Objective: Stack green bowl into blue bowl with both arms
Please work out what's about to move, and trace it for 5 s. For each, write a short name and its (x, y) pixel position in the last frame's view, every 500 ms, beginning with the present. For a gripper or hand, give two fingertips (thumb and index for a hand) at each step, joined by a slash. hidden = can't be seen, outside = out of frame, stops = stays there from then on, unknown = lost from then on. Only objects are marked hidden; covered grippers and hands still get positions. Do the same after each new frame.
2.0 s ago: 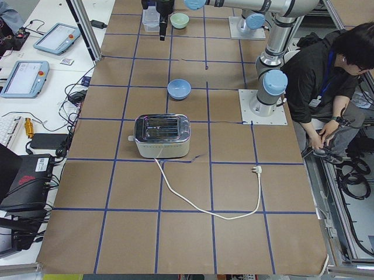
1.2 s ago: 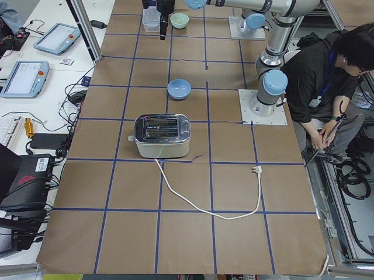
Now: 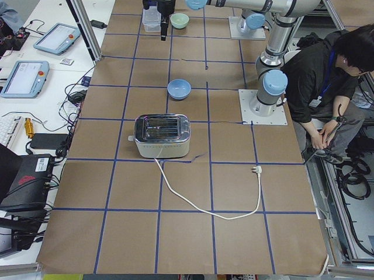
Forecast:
blue bowl: (179, 89) (179, 89) (179, 89) (179, 89) (179, 89) (176, 78) (173, 66) (170, 56) (165, 55) stops
left gripper: (163, 41)/(164, 37) (165, 46)/(165, 42) (170, 63)/(170, 59) (178, 95)/(178, 89) (179, 103)/(179, 97) (177, 90)/(177, 86) (174, 76)/(174, 73) (171, 65)/(171, 63) (167, 63)/(167, 61) (166, 62)/(166, 59) (166, 61)/(167, 57)

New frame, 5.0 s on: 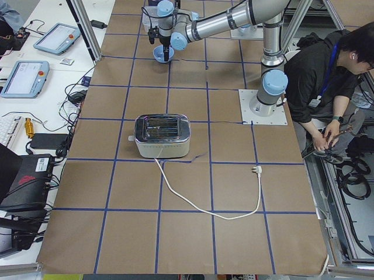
green bowl: (178, 17) hidden (162, 17) (160, 27) (157, 41) (158, 45) (161, 48) (163, 49) stops
left gripper: (166, 61)/(167, 57) (170, 58)/(171, 54) (171, 52)/(171, 48) (170, 49)/(170, 45) stops
right gripper: (176, 15)/(176, 13) (174, 9)/(174, 8) (168, 11)/(168, 9) (163, 23)/(163, 21) (160, 38)/(160, 36) (161, 42)/(161, 40) (164, 44)/(163, 42) (166, 43)/(165, 40) (168, 36)/(168, 33) (170, 28)/(170, 26) (170, 28)/(170, 25)
hand on the right: (325, 136)/(328, 144) (322, 137)/(325, 145) (321, 138)/(324, 146) (323, 137)/(326, 145) (327, 136)/(329, 142) (330, 132)/(331, 139) (335, 130)/(337, 136) (339, 128)/(342, 134) (341, 128)/(344, 134) (342, 128)/(345, 134) (347, 112)/(351, 115)

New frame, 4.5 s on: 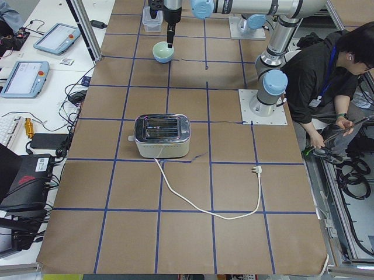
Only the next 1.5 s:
hand on the left: (324, 143)/(320, 148) (328, 142)/(325, 146) (333, 140)/(329, 145) (337, 138)/(334, 143)
hand on the right: (342, 128)/(345, 134) (348, 111)/(352, 113) (353, 93)/(358, 93) (358, 78)/(363, 73)

